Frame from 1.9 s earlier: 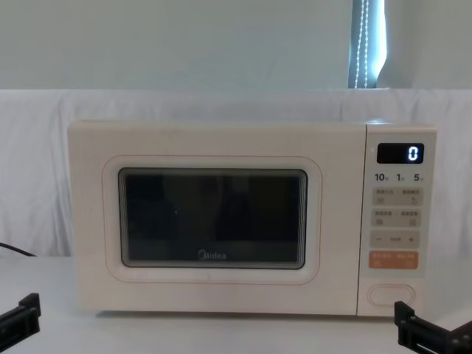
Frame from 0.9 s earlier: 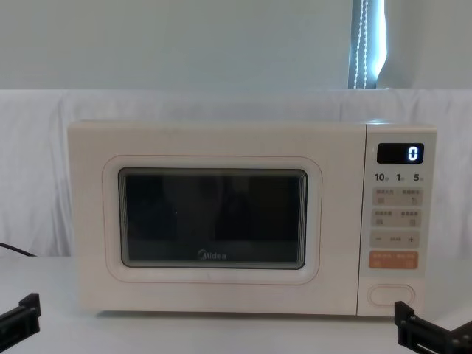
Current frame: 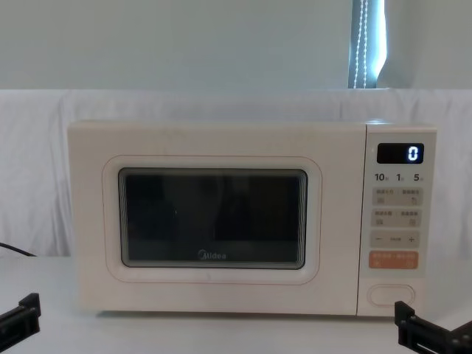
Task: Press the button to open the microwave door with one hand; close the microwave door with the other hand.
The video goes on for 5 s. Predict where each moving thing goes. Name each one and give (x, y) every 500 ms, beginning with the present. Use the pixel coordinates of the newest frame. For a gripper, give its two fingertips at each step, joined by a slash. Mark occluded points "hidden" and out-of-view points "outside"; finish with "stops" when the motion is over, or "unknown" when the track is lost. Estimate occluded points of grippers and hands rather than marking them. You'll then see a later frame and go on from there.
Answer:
right gripper: (400, 312)/(471, 310) (414, 308)/(465, 299) (434, 307)/(451, 303) (435, 304)/(448, 301) (435, 301)/(445, 300) (436, 299)/(442, 298) (417, 299)/(423, 298) (403, 299)/(409, 298) (387, 302)/(393, 302) (387, 304)/(393, 303) (390, 301)/(396, 300)

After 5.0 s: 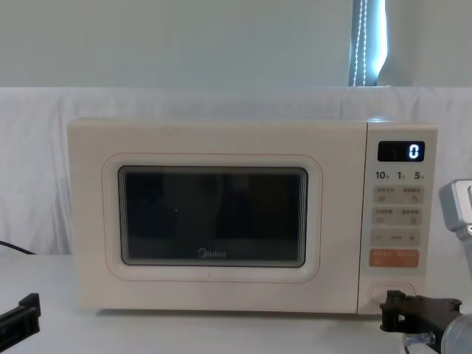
white microwave door: (218, 218) (218, 218) (218, 218) (218, 218) (218, 218) (218, 218) (221, 221) (195, 228) (148, 238) (121, 241) (113, 241)
right gripper: (390, 301)/(396, 300) (386, 297)/(392, 296) (382, 295)/(388, 294) (386, 297)/(392, 297) (390, 297)/(395, 296) (389, 295)/(395, 294) (386, 293)/(392, 293) (388, 293)/(394, 292) (393, 292)/(399, 291) (392, 294)/(398, 293) (401, 290)/(407, 289)

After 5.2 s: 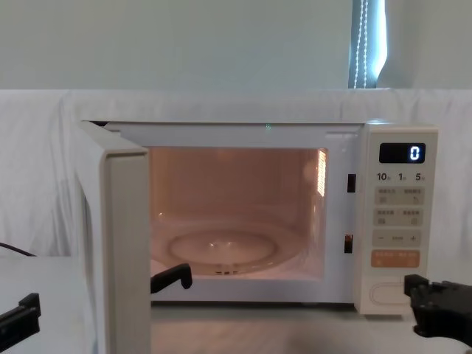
left gripper: (33, 303)/(0, 305) (33, 303)/(0, 305) (33, 303)/(0, 305) (33, 303)/(0, 305) (33, 303)/(0, 305) (33, 303)/(0, 305) (33, 303)/(0, 305) (33, 303)/(0, 305) (30, 303)/(0, 304) (22, 302)/(0, 303) outside
right gripper: (409, 286)/(414, 285) (459, 285)/(465, 285) (463, 290)/(468, 289) (468, 294)/(471, 294) (468, 296)/(471, 298) (464, 296)/(471, 302) stops

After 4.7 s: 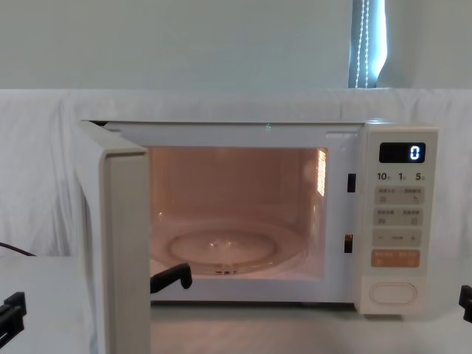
white microwave door: (113, 241) (113, 241) (113, 241) (113, 241) (113, 241) (113, 241) (129, 241) (157, 240) (185, 239) (205, 238) (217, 236)
left gripper: (19, 302)/(0, 302) outside outside outside (0, 176)/(0, 174) (28, 178)/(25, 176) (83, 181)/(78, 179) (129, 179)/(125, 177) (155, 168)/(151, 167) (177, 155)/(173, 154) (194, 153)/(189, 151)

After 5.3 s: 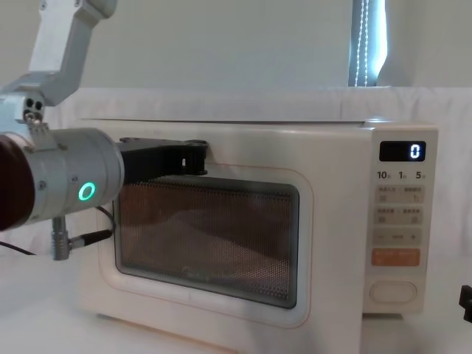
white microwave door: (223, 235) (226, 231) (226, 228) (225, 225) (223, 222) (223, 219) (222, 218) stops
left gripper: (203, 153)/(198, 151) (209, 153)/(204, 151) (211, 152)/(206, 150) (213, 151)/(208, 150) (215, 153)/(210, 151) (218, 153)/(213, 151) (219, 153)/(214, 151) (221, 152)/(216, 151) (226, 151)/(221, 150) (221, 142)/(215, 141) (182, 154)/(153, 146)

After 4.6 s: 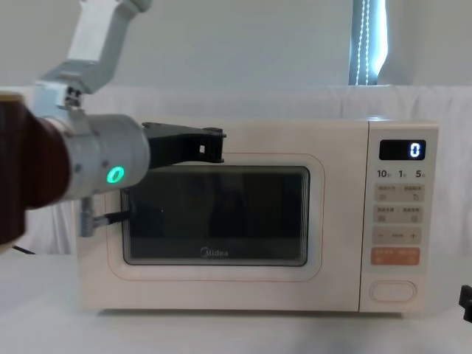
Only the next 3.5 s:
left gripper: (219, 140)/(213, 139) (173, 157)/(138, 147) (110, 179)/(56, 166) (46, 214)/(0, 206) (30, 242)/(0, 240) (31, 248)/(0, 246) stops

